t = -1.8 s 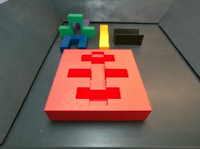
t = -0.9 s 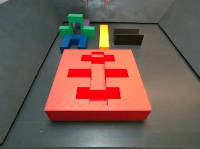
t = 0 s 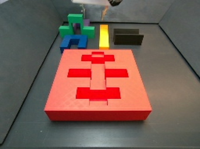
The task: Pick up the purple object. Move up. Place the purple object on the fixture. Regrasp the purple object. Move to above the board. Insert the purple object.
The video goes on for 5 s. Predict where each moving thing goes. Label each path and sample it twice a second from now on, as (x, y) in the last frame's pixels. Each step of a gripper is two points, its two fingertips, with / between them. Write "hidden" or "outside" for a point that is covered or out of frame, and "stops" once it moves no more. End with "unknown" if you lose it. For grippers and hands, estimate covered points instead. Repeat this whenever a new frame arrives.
purple U-shaped block: (79, 25) (79, 25) (79, 25) (79, 25) (79, 25) (79, 25) (79, 25) (79, 24) (77, 24) (76, 23) (76, 15)
gripper: (101, 20)/(85, 18) (97, 23)/(81, 22) (97, 25)/(81, 23) (96, 26)/(80, 25) (94, 28)/(78, 27) (94, 29)/(78, 28) (91, 30)/(81, 29) (89, 30)/(81, 29) (88, 29)/(80, 28) (88, 27)/(80, 27) (87, 17)/(79, 17)

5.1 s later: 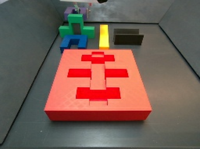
purple U-shaped block: (76, 14) (84, 8) (93, 3) (101, 1) (107, 6) (115, 14) (122, 20) (128, 25) (131, 28) (132, 30) (131, 30)
gripper: (87, 17)/(79, 17) (95, 7)/(86, 7) outside outside (121, 7)/(112, 7) (129, 16)/(120, 16) (136, 20)/(126, 20) (144, 21)/(134, 22) (145, 26)/(135, 26) (146, 28)/(137, 28) (146, 28)/(137, 29)

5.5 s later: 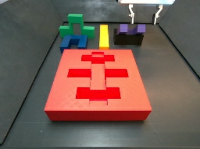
purple U-shaped block: (131, 31) (131, 31) (131, 31) (131, 31) (131, 31) (131, 31) (131, 31) (131, 31) (132, 31) (132, 30) (132, 27)
gripper: (153, 24)/(133, 24) (156, 27)/(135, 27) (155, 27)/(135, 27) (153, 26)/(133, 26) (154, 25)/(133, 26) (154, 26)/(133, 26) (151, 31)/(131, 30) (150, 31)/(131, 30) (144, 31)/(136, 31) stops

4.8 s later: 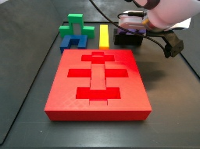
purple U-shaped block: (132, 30) (135, 19) hidden hidden hidden hidden hidden (83, 7) (95, 40) (104, 65) (100, 72)
gripper: (145, 31)/(136, 30) (147, 25)/(138, 25) outside outside outside outside outside outside (128, 30)/(106, 31) (135, 55)/(114, 57) (127, 65)/(108, 66)

